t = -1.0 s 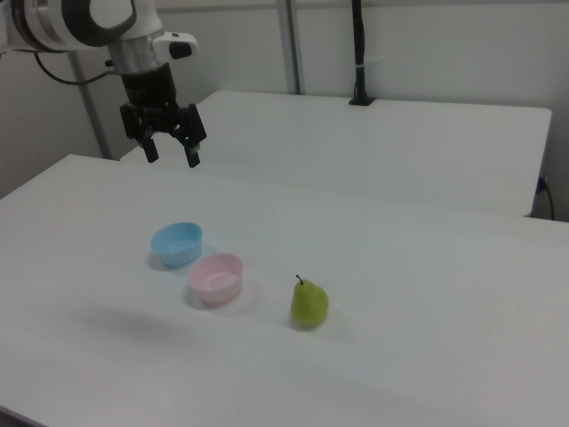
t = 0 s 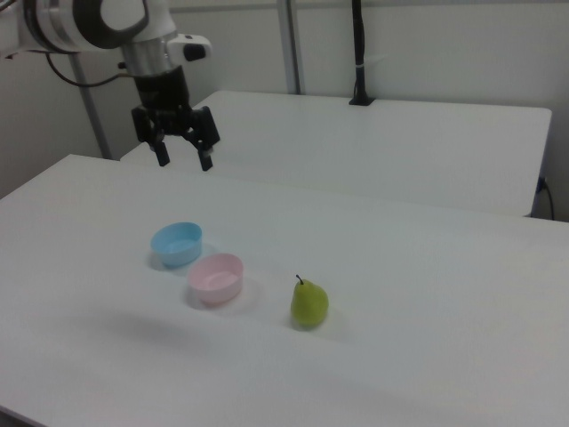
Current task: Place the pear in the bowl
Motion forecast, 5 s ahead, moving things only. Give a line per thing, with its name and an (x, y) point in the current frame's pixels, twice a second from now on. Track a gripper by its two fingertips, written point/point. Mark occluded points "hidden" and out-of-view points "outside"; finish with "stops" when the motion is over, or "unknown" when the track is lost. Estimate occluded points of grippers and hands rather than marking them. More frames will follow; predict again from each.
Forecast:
green pear: (309, 303) (309, 303) (309, 303) (309, 303) (309, 303) (309, 298) (309, 294) (295, 286) (258, 272) (222, 259) (216, 262)
gripper: (206, 169)/(168, 165) (261, 189)/(218, 185) (300, 226)/(257, 222) (317, 265)/(274, 260) (329, 293)/(288, 288) (328, 303)/(297, 300) (327, 302)/(299, 300) (314, 276)/(285, 273) (260, 260)/(235, 258) (227, 256)/(203, 255) (230, 263)/(207, 261)

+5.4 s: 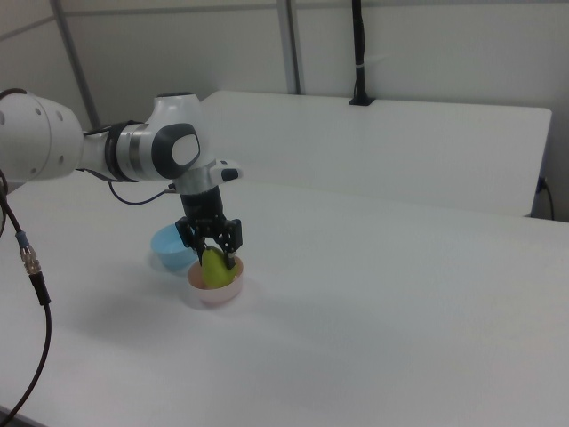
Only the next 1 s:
gripper: (231, 267)/(207, 265) (231, 254)/(197, 252) (218, 209)/(183, 208)

